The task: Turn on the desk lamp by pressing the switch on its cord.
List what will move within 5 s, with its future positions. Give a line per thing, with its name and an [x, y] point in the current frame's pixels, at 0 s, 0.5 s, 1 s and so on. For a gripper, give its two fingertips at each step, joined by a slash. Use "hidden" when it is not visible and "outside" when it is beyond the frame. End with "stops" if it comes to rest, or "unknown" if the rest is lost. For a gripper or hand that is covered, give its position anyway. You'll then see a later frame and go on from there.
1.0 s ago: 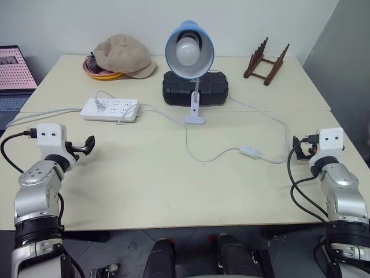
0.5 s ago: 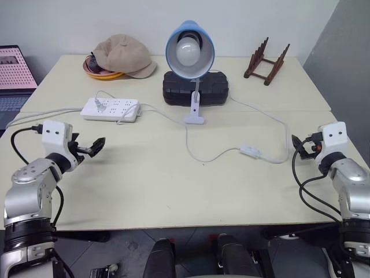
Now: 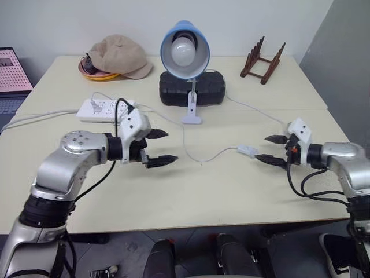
white inline cord switch: [247, 151] [247, 151] [248, 148] [238, 136] [216, 127] [213, 131] [212, 132] [212, 133] [208, 135] [207, 140] [208, 148]
left gripper: [178, 158]/[169, 134] [187, 166]/[182, 140] [192, 159]/[184, 136] [202, 138]/[190, 129] [216, 137]/[212, 136] [219, 132]/[216, 130] [216, 133]/[212, 131] [213, 134]/[209, 133] [196, 148]/[187, 141] [168, 164]/[151, 146] [161, 161]/[146, 138]
right gripper: [254, 156]/[264, 138] [245, 162]/[253, 147] [246, 156]/[253, 145] [237, 141]/[243, 132] [215, 136]/[219, 123] [212, 140]/[216, 127] [211, 141]/[215, 128] [210, 142]/[214, 129] [207, 143]/[211, 131] [207, 148]/[211, 136] [209, 158]/[213, 143]

